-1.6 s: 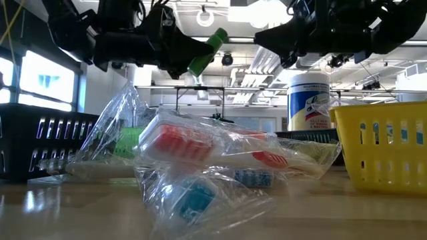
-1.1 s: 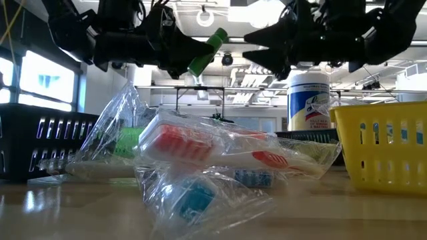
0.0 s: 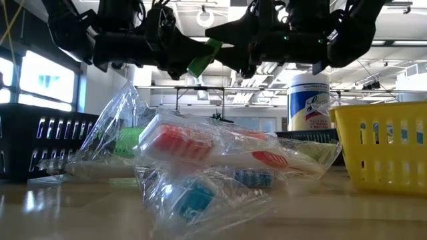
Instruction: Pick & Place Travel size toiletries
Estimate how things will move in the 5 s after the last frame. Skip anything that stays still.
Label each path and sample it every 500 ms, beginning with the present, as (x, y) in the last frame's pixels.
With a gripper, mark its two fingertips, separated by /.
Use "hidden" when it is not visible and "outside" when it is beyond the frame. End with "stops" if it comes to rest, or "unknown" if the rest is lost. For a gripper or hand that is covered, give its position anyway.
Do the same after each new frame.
small green bottle: (207, 52) (206, 52) (209, 53) (217, 55) (224, 57) (280, 77) (316, 107) (323, 115) hidden hidden hidden
robot's left gripper: (216, 59)/(215, 51) (216, 59)/(215, 51) (215, 60)/(215, 52) (220, 70)/(222, 63) (225, 66)/(225, 59) (224, 69)/(223, 62) (223, 69)/(223, 62) (223, 69)/(223, 62) (223, 69)/(223, 62) (223, 70)/(224, 61) (225, 66)/(226, 57)
robot's right gripper: (207, 33)/(207, 50) (207, 39)/(207, 49) (207, 40)/(207, 49) (207, 45)/(208, 54) (223, 46)/(224, 54) (278, 66)/(279, 72) (314, 107)/(316, 113) (314, 110)/(316, 118) (292, 82)/(291, 90) (261, 36)/(260, 42) (260, 34)/(259, 39)

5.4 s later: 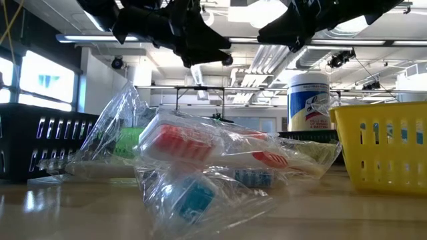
robot's left gripper: (229, 57)/(231, 46) (230, 59)/(231, 48) (188, 98)/(188, 91) (187, 109)/(192, 105) (182, 138)/(189, 136) (181, 141)/(188, 139) (173, 146)/(179, 143) (175, 140)/(181, 138) (180, 146)/(187, 146) (180, 144)/(187, 146) (175, 149)/(181, 152)

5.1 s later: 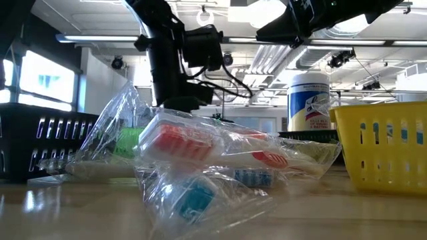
robot's left gripper: (175, 150)/(180, 154) (175, 153)/(180, 156) (175, 155)/(180, 155) (175, 153)/(179, 157) (182, 138)/(186, 142) (179, 142)/(183, 147) (174, 147)/(179, 153) (176, 145)/(180, 152) (176, 142)/(181, 148) (173, 143)/(179, 151) (174, 140)/(178, 149)

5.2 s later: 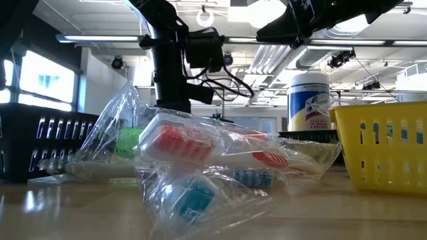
robot's left gripper: (176, 144)/(177, 151) (168, 146)/(167, 150) (170, 149)/(167, 151) (170, 154)/(167, 157) (170, 154)/(167, 157) (170, 155)/(167, 156) (170, 155)/(168, 156) (169, 155)/(169, 156) (171, 155)/(171, 155) (172, 113)/(172, 113) (135, 98)/(136, 98)

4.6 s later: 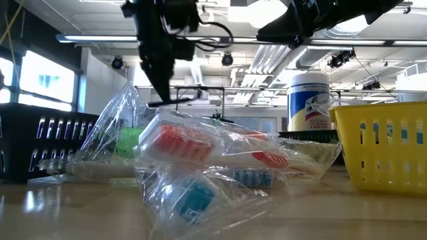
robot's left gripper: (167, 104)/(167, 104) (130, 107)/(130, 107) (104, 124)/(105, 125) (101, 127)/(103, 127) (101, 127)/(104, 128) (127, 107)/(132, 106) (147, 88)/(151, 85) (165, 87)/(168, 84) (184, 79)/(183, 76) stops
robot's right gripper: (260, 34)/(259, 38) (260, 35)/(259, 39) (261, 37)/(260, 41) (260, 36)/(259, 40) (261, 37)/(259, 40) (260, 36)/(259, 39) (258, 29)/(257, 32) (258, 26)/(257, 30) (262, 33)/(260, 38) (271, 24)/(269, 30) (281, 13)/(277, 21)

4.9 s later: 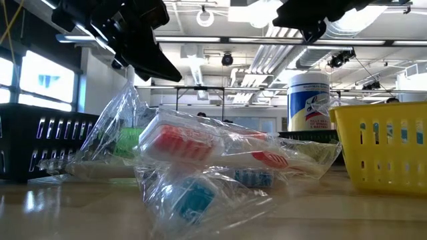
robot's left gripper: (181, 79)/(180, 77) (190, 74)/(189, 72) (199, 71)/(198, 69) (192, 75)/(191, 73) (187, 90)/(186, 89) (196, 75)/(197, 69) (198, 90)/(215, 69) (199, 105)/(224, 80) (199, 132)/(229, 110) (205, 146)/(237, 125) (211, 142)/(228, 131)
robot's right gripper: (278, 15)/(275, 23) (292, 33)/(289, 38) (322, 39)/(319, 41) (332, 38)/(332, 38) (335, 45)/(335, 45) (338, 40)/(337, 40) stops

